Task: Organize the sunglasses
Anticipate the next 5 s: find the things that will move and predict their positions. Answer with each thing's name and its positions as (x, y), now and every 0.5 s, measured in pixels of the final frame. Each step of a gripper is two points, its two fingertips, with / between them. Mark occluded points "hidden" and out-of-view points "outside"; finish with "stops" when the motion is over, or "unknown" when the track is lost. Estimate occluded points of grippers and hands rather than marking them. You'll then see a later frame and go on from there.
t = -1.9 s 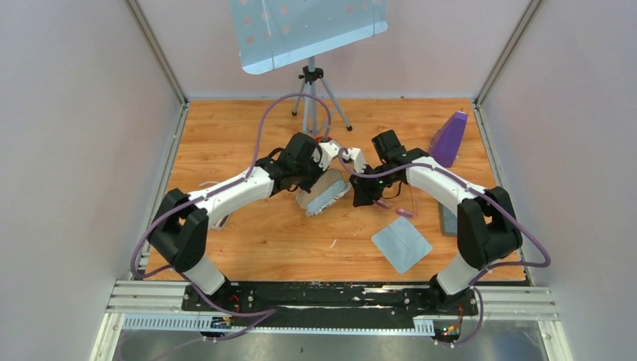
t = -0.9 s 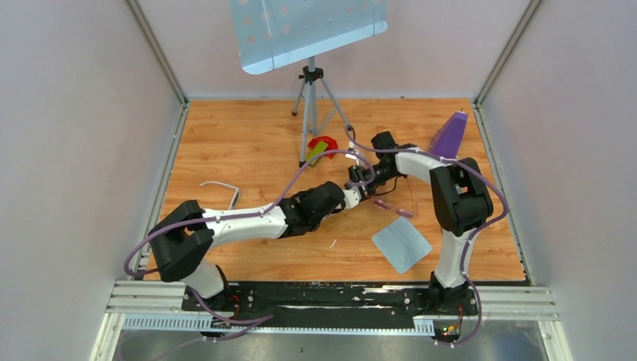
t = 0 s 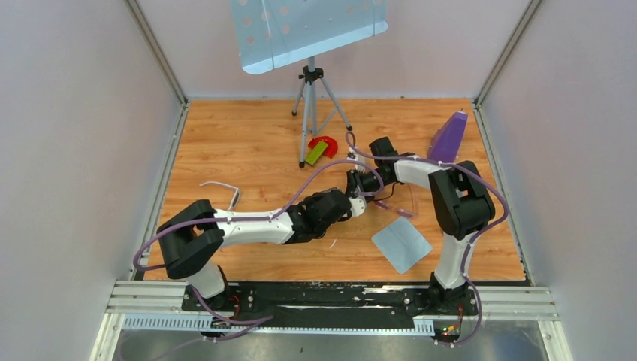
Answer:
robot's right gripper: (340, 209)/(342, 209) (338, 214)/(341, 213) (342, 210)/(342, 210) (340, 208)/(343, 208) (339, 212)/(340, 212) (341, 212)/(341, 212) (342, 212)/(342, 212) (342, 207)/(345, 206) (356, 196)/(360, 195) stops

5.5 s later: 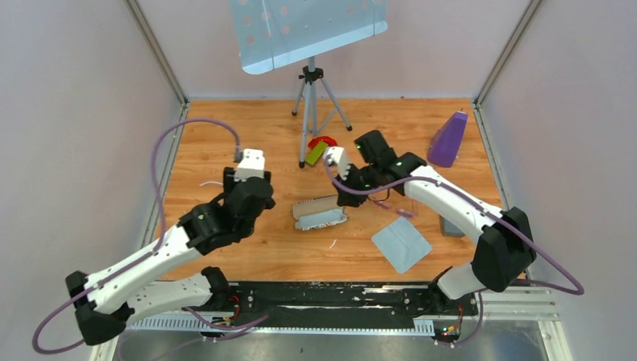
white-framed sunglasses: (220, 204) hidden (219, 204) (218, 204) (224, 201) (239, 193) (254, 185) (294, 192) (317, 194) (318, 192) (320, 190)
robot's left gripper: (238, 181)/(259, 183) (194, 201)/(219, 192) (176, 174)/(200, 160) (191, 173)/(215, 162) (195, 176)/(218, 166) (193, 176)/(217, 165) (193, 164)/(219, 152) (226, 175)/(249, 171) (265, 183)/(286, 183) (294, 189)/(313, 192) (291, 186)/(309, 195)
robot's right gripper: (338, 203)/(340, 198) (284, 199)/(281, 190) (252, 205)/(245, 192) (232, 215)/(225, 202) (232, 212)/(227, 204) (236, 213)/(235, 212) (262, 202)/(261, 200) (331, 225)/(330, 222) (328, 219)/(327, 216) (325, 208)/(324, 206) (328, 207)/(327, 204)

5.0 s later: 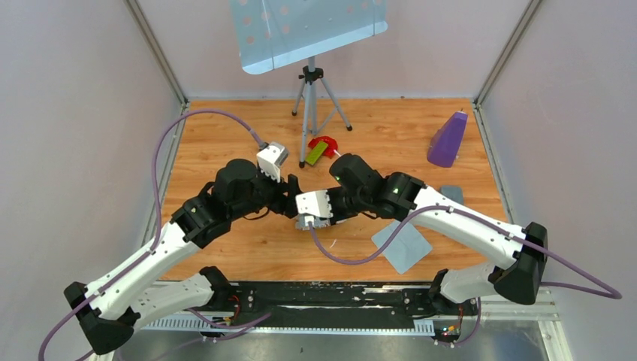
white-framed sunglasses: (320, 189) (321, 191) (322, 194) (323, 197) (324, 200) (327, 244) (327, 256) stops
robot's left gripper: (292, 187)/(310, 198) (306, 203)/(317, 216) (312, 213)/(317, 221) (310, 209)/(317, 220) (309, 215)/(311, 220) (305, 219)/(305, 221) (310, 232)/(314, 239) (322, 249)/(325, 257) (325, 250)/(327, 256) (314, 225)/(322, 233) (316, 278)/(317, 280)
robot's right gripper: (328, 207)/(328, 204) (328, 212)/(328, 210) (329, 215)/(329, 213) (330, 217)/(330, 215) (331, 219)/(330, 216) (335, 224)/(330, 210) (358, 206)/(358, 195) (381, 207)/(384, 201) (378, 223)/(381, 220) (367, 239)/(369, 237) (356, 242)/(358, 240)

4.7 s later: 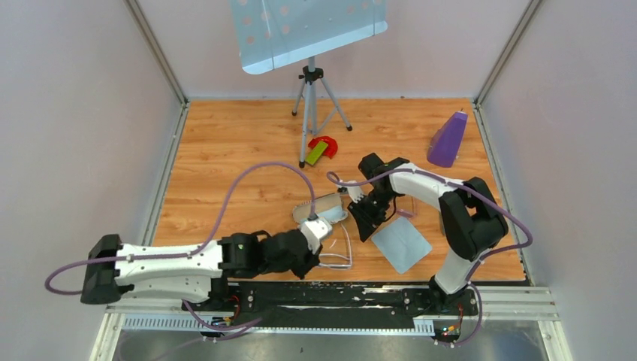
white-framed sunglasses: (327, 255) (321, 256) (316, 255) (312, 253) (309, 250) (302, 250) (296, 248) (293, 249) stops
robot's left gripper: (318, 258)/(320, 261) (317, 269)/(318, 271) (320, 260)/(321, 262) (311, 255)/(314, 258) (299, 265)/(302, 267) (302, 263)/(304, 266) (300, 260)/(302, 263) (255, 233)/(269, 235) (236, 224)/(250, 223) stops
robot's right gripper: (362, 240)/(364, 238) (350, 245)/(352, 243) (336, 256)/(338, 254) (338, 253)/(340, 249) (329, 244)/(332, 239) (315, 254)/(317, 250) (317, 257)/(319, 251) (311, 259)/(310, 247) (309, 262)/(307, 250) (306, 267)/(304, 259) (309, 264)/(308, 260)

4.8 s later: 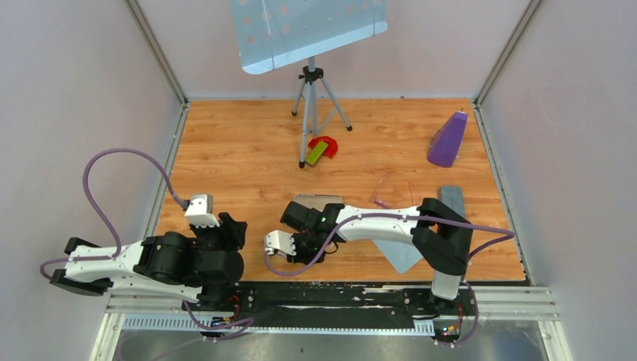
white-framed sunglasses: (291, 252) (291, 252) (294, 255) (305, 257) (308, 258) (311, 258) (316, 251) (316, 246) (323, 242) (327, 248) (327, 251)
robot's left gripper: (231, 223)/(245, 221) (234, 222)/(249, 221) (234, 216)/(254, 217) (277, 198)/(295, 202) (312, 210)/(326, 221) (323, 230)/(333, 244) (327, 239)/(335, 251) (329, 240)/(338, 253) (306, 219)/(315, 236) (313, 231)/(316, 257) (315, 234)/(316, 259)
robot's right gripper: (308, 265)/(307, 261) (309, 262)/(309, 259) (315, 255)/(315, 255) (335, 255)/(335, 255) (341, 258)/(341, 258) (343, 250)/(343, 250) (346, 246)/(346, 246) (347, 241)/(347, 241) (349, 242)/(349, 242) (345, 246)/(345, 246) (345, 246)/(345, 246)

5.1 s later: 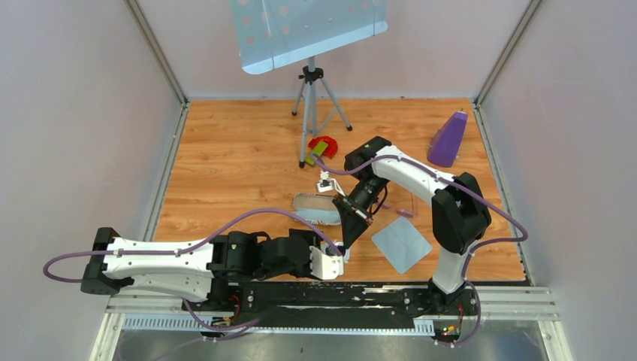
white-framed sunglasses: (327, 251) (325, 250) (322, 248) (318, 245) (314, 242) (311, 237) (316, 227) (319, 224) (325, 221) (326, 217) (324, 213)
robot's left gripper: (315, 235)/(316, 257) (313, 238)/(313, 255) (308, 234)/(309, 251) (306, 234)/(308, 250) (300, 235)/(302, 251) (295, 231)/(298, 247) (301, 225)/(305, 239) (304, 221)/(308, 236) (315, 220)/(318, 234) (316, 216)/(320, 229) (317, 209)/(320, 222)
robot's right gripper: (345, 246)/(345, 246) (342, 245)/(342, 245) (341, 245)/(341, 245) (340, 238)/(338, 236) (345, 204)/(345, 199) (338, 196)/(340, 189) (334, 204)/(335, 197) (335, 204)/(335, 203) (336, 203)/(336, 202) (334, 192)/(334, 190) (334, 193)/(334, 191)

